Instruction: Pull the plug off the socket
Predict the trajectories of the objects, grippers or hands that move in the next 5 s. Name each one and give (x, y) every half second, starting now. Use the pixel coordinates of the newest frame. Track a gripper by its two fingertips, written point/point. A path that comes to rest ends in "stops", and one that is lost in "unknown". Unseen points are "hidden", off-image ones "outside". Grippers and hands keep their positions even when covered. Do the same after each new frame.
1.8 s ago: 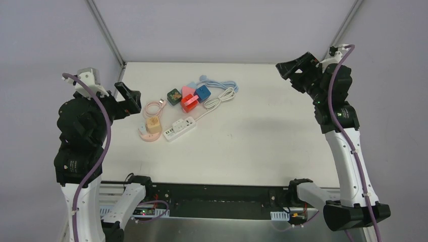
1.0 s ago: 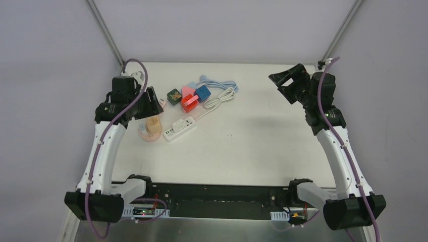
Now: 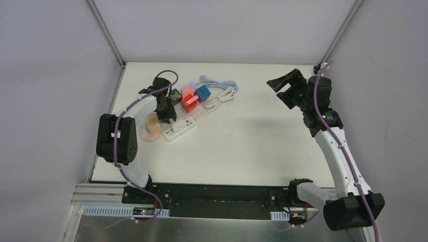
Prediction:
white power strip: (180, 129) (187, 136) (196, 141) (203, 144) stops
white plug adapter: (179, 125) (186, 132) (197, 137) (204, 140) (204, 140) (204, 140) (204, 140) (204, 136) (225, 131) (250, 129) (263, 133)
robot's left gripper: (171, 121)/(175, 120) (179, 132)/(183, 131) (192, 139)/(196, 137) (174, 140)/(185, 137) (177, 140)/(188, 137) (189, 146)/(198, 143) (194, 149)/(201, 146) (195, 149)/(200, 147) (192, 150)/(201, 146) (187, 140)/(203, 136) (186, 140)/(202, 137)
robot's right gripper: (269, 82)/(278, 93) (265, 95)/(274, 106) (235, 124)/(247, 133) (198, 130)/(212, 135) (207, 137)/(211, 138) (203, 137)/(215, 141) (206, 139)/(209, 140) (207, 137)/(209, 138) (221, 128)/(223, 128) (257, 127)/(259, 128) (264, 131)/(266, 132)

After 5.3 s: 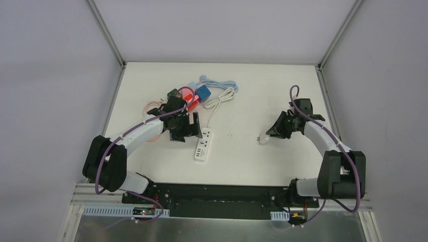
white power strip: (203, 144) (203, 144) (204, 144) (219, 140) (241, 132) (246, 129) (246, 129) (246, 129) (248, 131) (253, 136) (255, 138)
white plug adapter: (263, 138) (263, 137) (263, 137) (263, 137) (266, 135) (271, 133) (271, 133) (271, 133) (271, 133) (272, 133) hidden
pink triangular socket: (189, 96) (189, 96) (189, 96) (189, 96) (189, 96) (189, 96) (189, 96) (189, 96) (192, 104) (198, 117) (208, 128)
dark green cube adapter: (175, 97) (175, 97) (175, 97) (175, 97) (175, 97) (175, 97) (175, 97) (175, 97) (177, 107) (183, 122) (193, 134)
red cube adapter: (189, 103) (189, 103) (189, 103) (189, 103) (189, 103) (189, 103) (189, 103) (189, 103) (193, 112) (200, 126) (211, 138)
blue cube adapter: (203, 94) (203, 94) (203, 94) (203, 94) (203, 94) hidden hidden (203, 94) (206, 101) (212, 113) (221, 123)
pink plug adapter: (191, 100) (191, 100) (191, 100) (191, 100) (191, 100) hidden hidden (191, 100) (196, 109) (204, 124) (217, 135)
robot's left gripper: (186, 139)/(202, 136) (186, 140)/(202, 137) (193, 145)/(205, 143) (212, 141)/(218, 140) (231, 124)/(241, 123) (201, 93)/(217, 97) (178, 78)/(194, 77) (184, 85)/(194, 83) (183, 96)/(191, 93) (191, 113)/(197, 110) (190, 113)/(204, 108)
robot's right gripper: (267, 133)/(269, 135) (270, 134)/(278, 139) (270, 131)/(277, 139) (271, 135)/(276, 143) (269, 133)/(274, 140) (264, 124)/(271, 133) (262, 123)/(269, 132) (264, 124)/(270, 133) (266, 127)/(272, 136) (266, 133)/(272, 143) (256, 137)/(264, 148)

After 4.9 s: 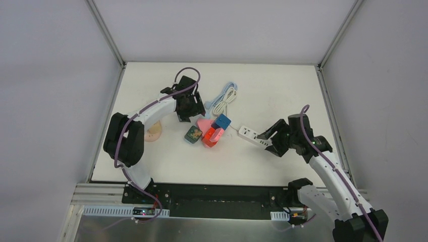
pink plug adapter: (217, 135) (217, 135) (217, 135) (217, 135) (217, 135) (216, 136) (214, 135) (213, 135) (223, 129) (242, 117) (265, 112)
robot's left gripper: (191, 119)/(203, 114) (188, 109)/(202, 106) (190, 112)/(203, 108) (188, 112)/(202, 108) (192, 118)/(205, 115) (199, 123)/(208, 122) (203, 132)/(209, 131) (201, 132)/(206, 132) (200, 132)/(205, 132) (198, 129)/(209, 128) (200, 116)/(214, 116)
robot's right gripper: (258, 137)/(266, 148) (245, 129)/(254, 140) (242, 119)/(250, 131) (227, 112)/(236, 124) (219, 121)/(226, 130) (216, 130)/(221, 134) (214, 131)/(216, 133) (213, 131)/(215, 133) (215, 127)/(217, 129) (233, 117)/(235, 119) (274, 107)/(276, 110)

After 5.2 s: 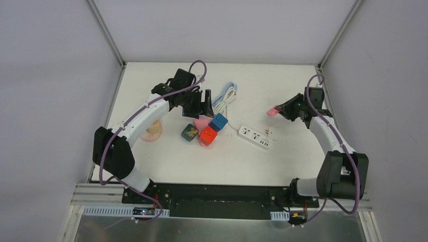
robot's left gripper: (200, 116)/(214, 115) (203, 112)/(217, 111) (203, 112)/(216, 110) (198, 110)/(212, 108) (196, 104)/(210, 104) (203, 104)/(216, 103) (201, 110)/(213, 109) (194, 118)/(205, 118) (191, 121)/(201, 121) (187, 122)/(197, 122) (188, 124)/(196, 124)
robot's right gripper: (276, 108)/(278, 110) (276, 110)/(277, 112) (278, 112)/(283, 123) (279, 103)/(287, 116) (240, 98)/(252, 108) (228, 109)/(241, 118) (216, 115)/(229, 124) (213, 117)/(223, 124) (212, 115)/(222, 121) stops

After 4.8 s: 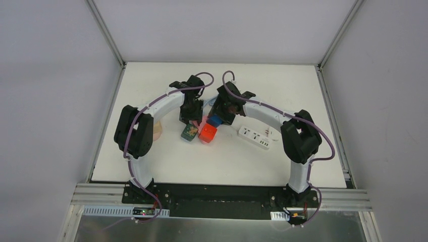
blue cube adapter: (215, 119) (214, 119) (213, 120) (213, 120) (213, 120) (213, 119) (213, 119) (208, 115) (223, 107) (249, 106) (254, 113)
robot's right gripper: (210, 117)/(220, 123) (207, 118)/(218, 122) (207, 118)/(218, 122) (208, 119)/(218, 123) (207, 118)/(218, 122) (206, 118)/(217, 121) (207, 118)/(217, 121) (202, 112)/(212, 116) (211, 106)/(222, 110) (249, 106)/(257, 113) (250, 109)/(257, 116)

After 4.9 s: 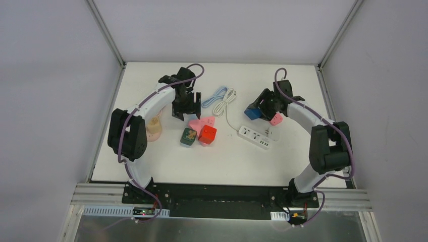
blue cube adapter: (253, 112) (258, 116) (263, 122) (264, 121) (265, 120) (265, 120) (265, 120) (265, 120) hidden hidden (265, 120)
robot's left gripper: (185, 119)/(200, 117) (183, 120)/(198, 119) (183, 119)/(197, 118) (188, 119)/(200, 118) (187, 119)/(199, 118) (187, 123)/(198, 121) (191, 126)/(200, 124) (190, 125)/(201, 123) (193, 127)/(200, 125) stops
robot's right gripper: (250, 108)/(257, 116) (254, 110)/(265, 120) (238, 107)/(253, 117) (203, 137)/(222, 140) (199, 133)/(217, 136) (201, 133)/(213, 135) (205, 131)/(220, 134) (207, 130)/(218, 132) stops

